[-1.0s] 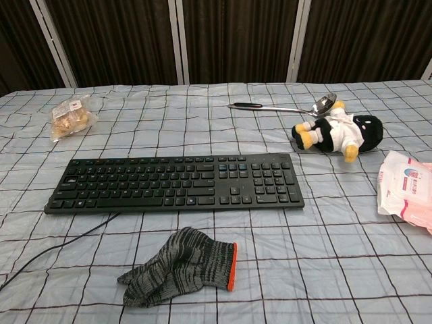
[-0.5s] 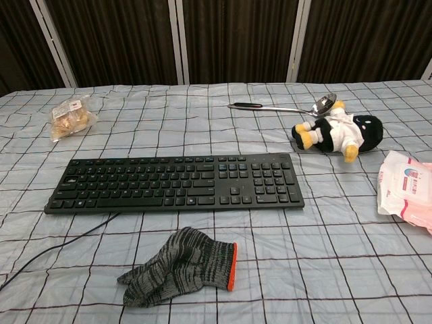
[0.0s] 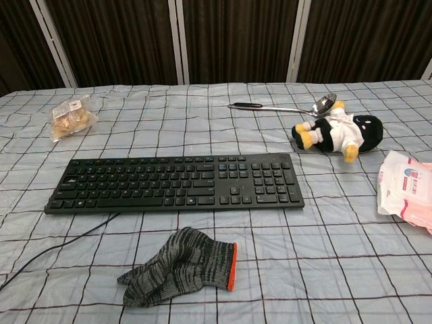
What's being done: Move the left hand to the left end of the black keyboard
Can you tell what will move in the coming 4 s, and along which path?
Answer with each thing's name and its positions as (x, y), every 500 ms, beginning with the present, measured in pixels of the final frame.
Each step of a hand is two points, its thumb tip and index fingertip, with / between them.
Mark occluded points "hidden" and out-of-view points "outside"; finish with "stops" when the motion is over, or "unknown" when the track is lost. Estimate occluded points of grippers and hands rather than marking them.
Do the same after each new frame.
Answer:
left robot hand: outside outside (7, 157)/(53, 145) (38, 165)/(72, 156) (53, 177)/(84, 168) (61, 181)/(92, 170) (61, 184)/(92, 172) (59, 182)/(91, 170) (51, 143)/(88, 132)

